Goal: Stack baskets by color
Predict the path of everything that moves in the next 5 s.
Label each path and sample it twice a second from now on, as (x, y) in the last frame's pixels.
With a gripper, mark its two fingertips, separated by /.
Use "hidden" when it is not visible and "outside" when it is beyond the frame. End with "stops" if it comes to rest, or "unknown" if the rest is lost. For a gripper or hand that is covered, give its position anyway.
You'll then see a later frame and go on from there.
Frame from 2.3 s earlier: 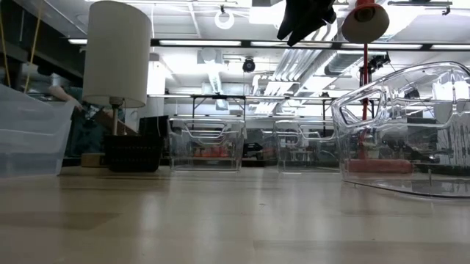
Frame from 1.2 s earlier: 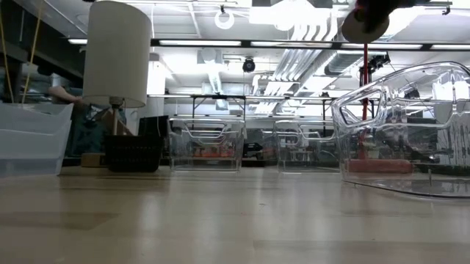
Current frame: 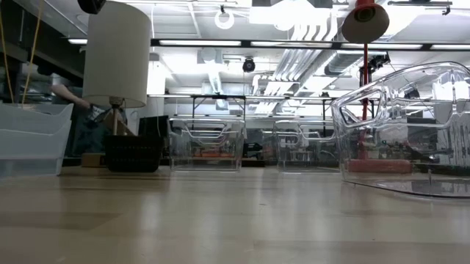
frosted white plastic basket: hidden hidden hidden hidden hidden (241, 28) (228, 36) (226, 37) (212, 31) (150, 22) (87, 13)
robot's left gripper: outside outside outside outside outside outside (174, 12)/outside (182, 34)/(190, 21) (182, 34)/(183, 34) (173, 32)/(173, 32) outside
robot's right gripper: outside outside outside outside outside (275, 19)/(275, 19) (258, 41)/(258, 41) (253, 46)/(253, 46) (243, 20)/(244, 23) outside outside

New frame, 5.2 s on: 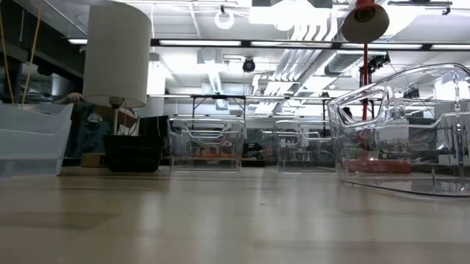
frosted white plastic basket: (32, 140) (32, 140) (32, 140) (31, 140) (31, 140) (30, 141) (25, 139) (28, 138) (40, 139) (48, 132) (57, 128)
frosted white plastic basket: (62, 9) (54, 15) (47, 21) (42, 28) (39, 36) (37, 43) (29, 64) (33, 66) (43, 74) (54, 85) (64, 109)
robot's left gripper: outside (33, 7)/(33, 7) (33, 13)/(33, 13) (53, 17)/(53, 17) (19, 32)/(19, 32) (13, 43)/(13, 43) (2, 58)/(2, 58) (22, 62)/(22, 62) (47, 81)/(46, 81) (70, 82)/(55, 72) (104, 57)/(91, 44)

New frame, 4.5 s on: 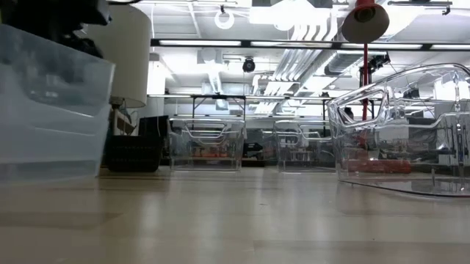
frosted white plastic basket: (48, 132) (57, 128) (57, 128) (57, 128) (58, 120) (55, 131) stops
frosted white plastic basket: (54, 85) (64, 109) (64, 109) (64, 109) (62, 102) (57, 106) stops
robot's left gripper: (70, 82)/(55, 72) (104, 57)/(91, 44) (123, 39)/(123, 38) (123, 45)/(123, 45) (129, 68)/(129, 68) (128, 84)/(128, 84) (129, 63)/(129, 63) outside outside outside outside
robot's right gripper: outside outside outside outside outside outside outside outside (382, 9)/(382, 22) (413, 88)/(401, 94) (422, 135)/(398, 136)

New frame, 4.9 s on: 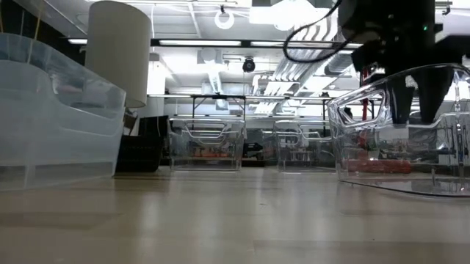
clear plastic bin with handles: (407, 132) (407, 132) (399, 96) (361, 36) (299, 45) (301, 76) (305, 91) (307, 98) (309, 105) (309, 111) (309, 118)
robot's right gripper: (425, 124)/(399, 128) (416, 162)/(391, 159) (415, 159)/(414, 159) (356, 41)/(356, 41) (298, 45)/(298, 45) (313, 86)/(313, 86) (327, 98)/(327, 98) (330, 107)/(330, 107) (330, 117)/(330, 117) (330, 117)/(330, 117) (320, 109)/(335, 114)

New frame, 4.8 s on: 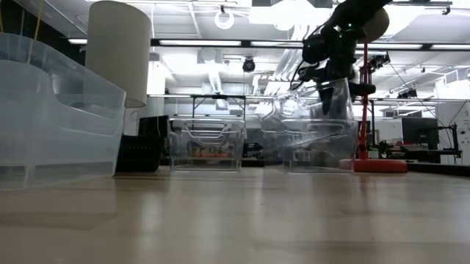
clear plastic bin with handles: (308, 114) (310, 123) (312, 132) stops
clear plastic bin with handles: (206, 144) (206, 144) (206, 144) (206, 144) (206, 144) (206, 144) (206, 144) (214, 144) (217, 133) (220, 101) (222, 77)
robot's left gripper: outside outside outside outside (192, 45)/(203, 33) (180, 114)/(197, 108) (173, 133)/(188, 131) (182, 143)/(189, 142) (191, 130)/(191, 130) (195, 92)/(195, 92) (196, 81)/(196, 81)
robot's right gripper: (326, 116)/(334, 118) (326, 91)/(341, 98) (326, 79)/(337, 91) (319, 22)/(323, 43) (323, 28)/(328, 48) (317, 36)/(323, 56) (316, 38)/(322, 57) (316, 38)/(322, 57) (316, 38)/(322, 57) (307, 19)/(311, 41) (273, 38)/(285, 55)

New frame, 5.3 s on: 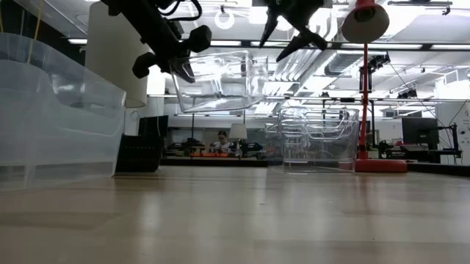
clear plastic bin with handles: (220, 81) (219, 84) (232, 81) (246, 70) (267, 45) (299, 54) (318, 63) (319, 75) (317, 88) (319, 89) (319, 98)
robot's left gripper: (194, 80)/(194, 80) (193, 78)/(193, 78) (207, 67)/(210, 65) (220, 40)/(228, 27) outside outside outside stops
robot's right gripper: (261, 49)/(276, 61) (253, 80)/(269, 87) (268, 87)/(269, 88) (272, 81)/(272, 81) (285, 52)/(285, 52) (332, 44)/(332, 44) (323, 60)/(323, 60) (325, 83)/(325, 83) (330, 88)/(330, 88) (334, 99)/(334, 99) (331, 97)/(335, 99)

